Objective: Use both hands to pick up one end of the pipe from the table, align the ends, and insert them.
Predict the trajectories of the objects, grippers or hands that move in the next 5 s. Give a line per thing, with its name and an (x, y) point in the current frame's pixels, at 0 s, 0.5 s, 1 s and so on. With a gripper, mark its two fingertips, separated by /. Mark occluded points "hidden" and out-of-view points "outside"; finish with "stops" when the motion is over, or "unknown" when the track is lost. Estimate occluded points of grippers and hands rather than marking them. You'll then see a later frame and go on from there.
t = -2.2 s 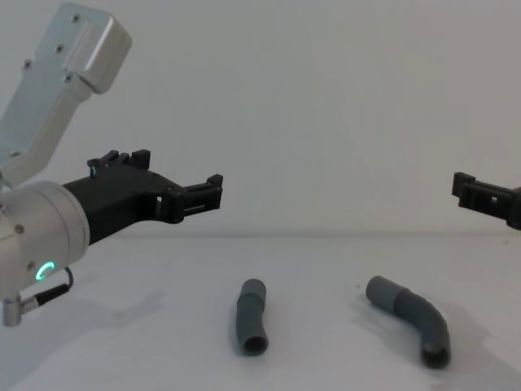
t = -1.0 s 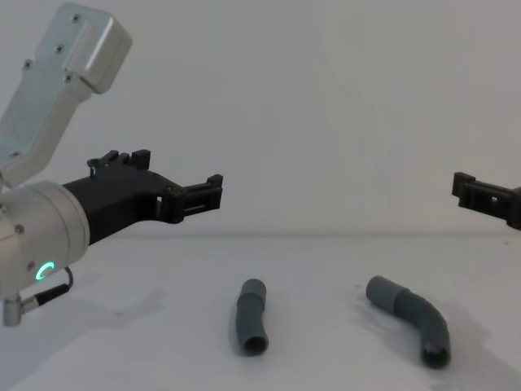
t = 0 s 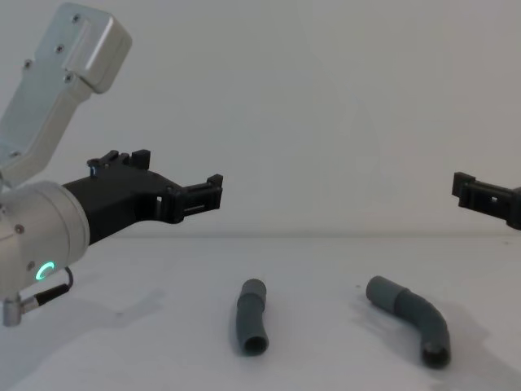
robot's left gripper: (149, 157)/(217, 184) (149, 157)/(217, 184) (152, 159)/(218, 186) (158, 187)/(219, 205) (163, 218)/(221, 231) (177, 239)/(234, 256) (191, 260)/(247, 280) (207, 267)/(262, 289) (226, 264)/(280, 288) (235, 265)/(288, 291) (231, 270)/(286, 296)
robot's right gripper: (457, 177)/outside (457, 177)/outside (451, 179)/outside (419, 201)/(494, 181) (408, 237)/(483, 212) (400, 260)/(473, 235) (388, 277)/(459, 254) (383, 285)/(453, 263) (380, 285)/(449, 265) (379, 296)/(448, 276) (385, 307)/(453, 288)

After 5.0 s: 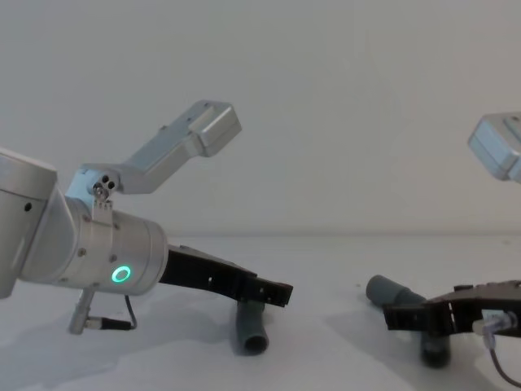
gray hose with white connector: (252, 314) (252, 314) (252, 314) (251, 315) (249, 315) (246, 315) (243, 315) (239, 314) (243, 287) (247, 232) (254, 190)
gray hose with wide socket: (415, 315) (415, 315) (415, 315) (416, 315) (418, 315) (421, 315) (424, 315) (426, 316) (430, 291) (436, 231) (453, 186)
robot's left gripper: (231, 270)/(286, 296) (227, 272)/(282, 298) (227, 281)/(281, 307) (228, 291)/(283, 316) (227, 291)/(282, 317) (236, 295)/(272, 312) (243, 298)/(263, 308) (243, 298)/(263, 308) (249, 276)/(268, 285) (257, 217)/(274, 228) (269, 175)/(281, 188)
robot's right gripper: (385, 307)/(453, 288) (391, 319)/(459, 301) (391, 324)/(459, 307) (392, 320)/(459, 303) (394, 321)/(461, 304) (409, 317)/(446, 308) (424, 314)/(436, 311) (425, 314)/(435, 311) (428, 293)/(437, 290) (435, 229)/(444, 225) (454, 179)/(462, 174)

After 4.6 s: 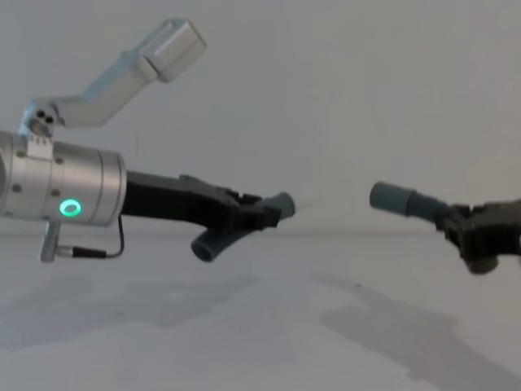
gray hose with white connector: (248, 222) (255, 182) (262, 154) (264, 142) (264, 137) stops
gray hose with wide socket: (440, 218) (457, 178) (473, 184) (496, 167) (514, 176) (498, 173) (472, 139) (452, 133) (440, 128) (439, 134) (440, 140)
robot's left gripper: (259, 208)/(275, 219) (271, 168)/(282, 181) (285, 139)/(288, 156) (289, 128)/(287, 145) (289, 124)/(285, 143) stops
robot's right gripper: (438, 214)/(447, 211) (460, 176)/(468, 170) (480, 181)/(487, 174) (503, 165)/(510, 157) outside (518, 173)/outside (493, 134)/(498, 128) (474, 132)/(478, 125) (455, 111)/(461, 105) (450, 123)/(455, 117) (451, 130)/(456, 124)

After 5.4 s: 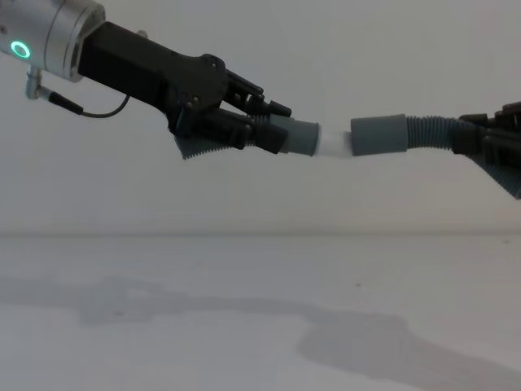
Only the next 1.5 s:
gray hose with wide socket: (440, 142) (442, 145) (437, 146) (431, 147)
robot's right gripper: (452, 131)/(456, 125) (454, 134)/(459, 128) (450, 136)/(454, 129) (442, 137)/(446, 130)

